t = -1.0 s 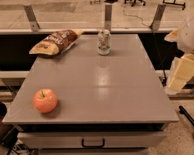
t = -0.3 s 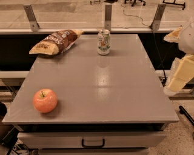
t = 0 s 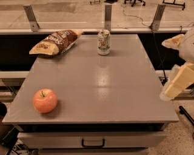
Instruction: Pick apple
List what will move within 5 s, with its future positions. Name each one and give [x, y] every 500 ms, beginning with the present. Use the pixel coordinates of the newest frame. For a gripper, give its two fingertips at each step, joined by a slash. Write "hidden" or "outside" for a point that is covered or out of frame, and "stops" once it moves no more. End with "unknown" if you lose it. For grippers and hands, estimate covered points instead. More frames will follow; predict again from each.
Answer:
robot gripper: [163, 44]/[162, 97] [147, 49]/[142, 100] [130, 53]/[124, 101] [119, 57]/[113, 104] [110, 58]/[105, 104] [99, 61]/[93, 106] [87, 64]/[81, 108] [79, 67]/[72, 111] [71, 70]/[63, 114] [63, 73]/[55, 119] [55, 76]/[47, 123]

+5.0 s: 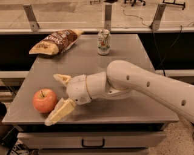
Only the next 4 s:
red apple: [45, 101] [45, 101] [44, 101] [43, 101] [45, 99] [48, 95] [53, 86] [55, 75] [56, 66]
robot gripper: [55, 76]/[47, 123] [48, 84]/[42, 119] [44, 89]/[39, 113] [43, 89]/[38, 113] [44, 88]/[40, 112] [47, 83]/[43, 108] [52, 74]/[48, 99] [54, 63]/[51, 88] [55, 53]/[52, 80]

